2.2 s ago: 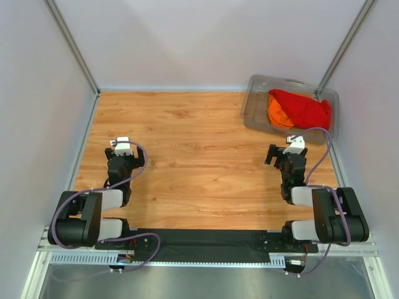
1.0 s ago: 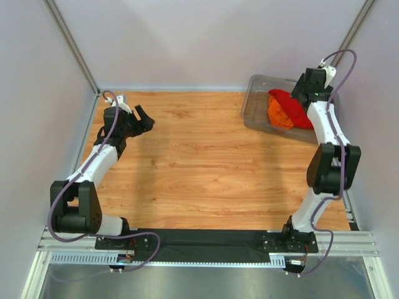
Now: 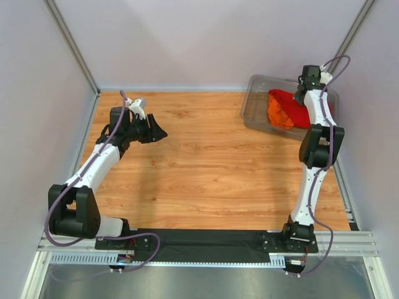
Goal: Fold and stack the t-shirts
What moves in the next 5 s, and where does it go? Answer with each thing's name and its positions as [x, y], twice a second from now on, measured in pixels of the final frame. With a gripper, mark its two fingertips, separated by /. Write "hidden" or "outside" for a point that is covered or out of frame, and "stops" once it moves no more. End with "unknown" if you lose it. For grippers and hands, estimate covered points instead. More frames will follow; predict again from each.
red t-shirt: [303, 110] [307, 91] [224, 143] [191, 176] [180, 194] [178, 190] [167, 169] [159, 167] [211, 176] stops
robot's left gripper: [160, 135]/[167, 134] [156, 139]/[169, 140] [139, 157]/[155, 158] [153, 172]/[169, 169] [157, 174]/[172, 171] [166, 178]/[166, 178] [108, 134]/[108, 134] [146, 99]/[146, 99] [173, 133]/[185, 136] [165, 178]/[176, 177] [176, 178]/[181, 177]
robot's right gripper: [302, 103]/[302, 103] [301, 31]/[301, 31] [226, 68]/[228, 68] [217, 188]/[232, 184] [185, 178]/[197, 176] [200, 189]/[200, 189] [187, 180]/[187, 180] [230, 164]/[230, 164] [251, 176]/[269, 180] [236, 161]/[250, 161] [234, 164]/[245, 162]

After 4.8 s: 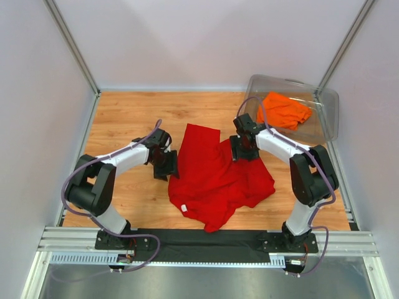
red t-shirt: [215, 177] [211, 173] [187, 163] [172, 134] [160, 133] [169, 134] [175, 140] stops
robot's left gripper: [168, 180]/[179, 178] [175, 172]/[175, 172] [138, 141]/[138, 141] [111, 107]/[111, 107] [71, 99]/[71, 99] [110, 64]/[110, 64] [109, 112]/[122, 113] [127, 195]/[135, 189] [130, 213]/[137, 205] [130, 214]/[135, 207] [131, 214]/[135, 208]
robot's right gripper: [235, 162]/[247, 160] [240, 162]/[240, 162] [239, 139]/[239, 139] [247, 114]/[247, 114] [272, 99]/[272, 99] [240, 64]/[240, 64] [233, 110]/[249, 109] [236, 152]/[247, 153] [235, 160]/[247, 161] stops

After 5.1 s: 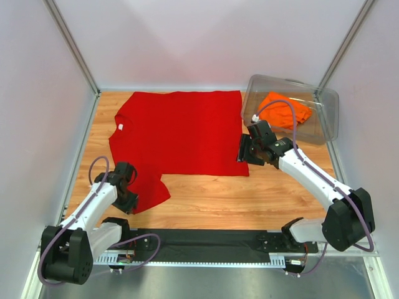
red t-shirt: [175, 138] [175, 138] [175, 138] [176, 136] [171, 128] [138, 141] [154, 182] [192, 175] [186, 152] [187, 151] [191, 159]
robot's left gripper: [132, 212]/[134, 209] [129, 199]/[129, 199] [122, 189]/[122, 189] [120, 180]/[120, 180] [102, 127]/[102, 127] outside [53, 55]/[53, 55] [137, 106]/[137, 106] [130, 88]/[130, 88] [139, 99]/[139, 99] [143, 131]/[143, 131]
robot's right gripper: [237, 160]/[248, 161] [245, 167]/[251, 170] [247, 170]/[253, 177] [243, 171]/[244, 173] [241, 145]/[241, 145] [283, 107]/[283, 107] [256, 89]/[256, 89] [227, 110]/[227, 110] [226, 91]/[226, 91] [232, 84]/[232, 84] [236, 93]/[236, 93]

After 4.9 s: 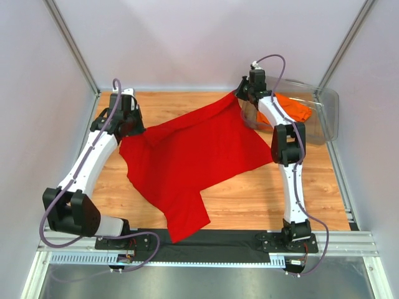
red t-shirt: [191, 159] [193, 161] [193, 162] [191, 161] [178, 161] [174, 158] stops
robot's left gripper: [143, 129]/[143, 129] [141, 143]/[141, 143] [130, 159]/[146, 153] [140, 138]/[140, 138] [125, 142]/[125, 142] [124, 138]/[130, 135] [122, 158]/[131, 153] [125, 166]/[133, 160] [130, 164]/[130, 164] [124, 156]/[124, 156] [122, 146]/[122, 146]
robot's right gripper: [236, 94]/[236, 94] [238, 94]/[238, 94] [234, 100]/[245, 102] [206, 103]/[215, 103] [200, 115]/[209, 117] [203, 123]/[215, 124] [162, 140]/[170, 142] [150, 153]/[159, 155] [148, 153]/[149, 153] [148, 146]/[152, 147] [157, 147]/[159, 147]

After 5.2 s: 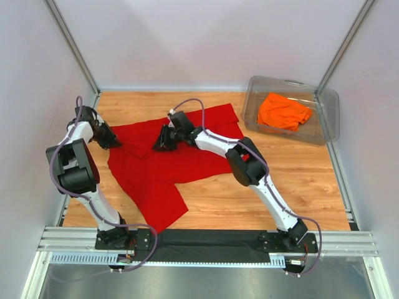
red t-shirt: [175, 157] [175, 157] [175, 157] [175, 157] [175, 157] [175, 157] [175, 156] [173, 154] [170, 150] stops
robot's left gripper: [121, 145]/[121, 145] [119, 139]/[119, 139] [119, 139]/[119, 139] [128, 156]/[128, 156] [134, 170]/[134, 170] [119, 144]/[122, 141] [119, 130]/[120, 129] [116, 126]/[116, 126] [118, 133]/[124, 128] [130, 201]/[138, 195] [132, 205]/[140, 198]
robot's right gripper: [154, 149]/[157, 150] [151, 151]/[153, 152] [149, 150]/[149, 151] [156, 146]/[156, 146] [162, 152]/[162, 152] [190, 135]/[198, 137] [213, 107]/[214, 107] [222, 105]/[222, 105] [217, 92]/[228, 97] [225, 129]/[241, 132] [234, 151]/[249, 155]

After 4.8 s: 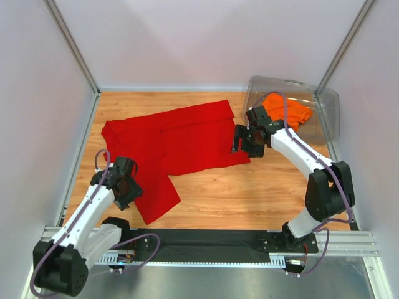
red t-shirt: [170, 150] [170, 150] [169, 149] [168, 148] [167, 144] [166, 135] [166, 132] stops
robot's left gripper: [129, 206]/[139, 196] [136, 201]/[136, 201] [135, 192]/[135, 192] [133, 193]/[133, 193] [126, 167]/[126, 167] [115, 133]/[115, 133] [120, 124]/[120, 124] [121, 119]/[121, 119] [120, 119]/[120, 119] [115, 124]/[118, 122] [120, 133]/[123, 131]
robot's right gripper: [232, 153]/[247, 156] [242, 151]/[256, 156] [245, 161]/[252, 166] [246, 159]/[246, 159] [243, 144]/[243, 144] [234, 121]/[234, 121] [236, 118]/[236, 118] [234, 115]/[234, 115] [234, 114]/[234, 114] [228, 111]/[238, 114] [224, 118]/[231, 119]

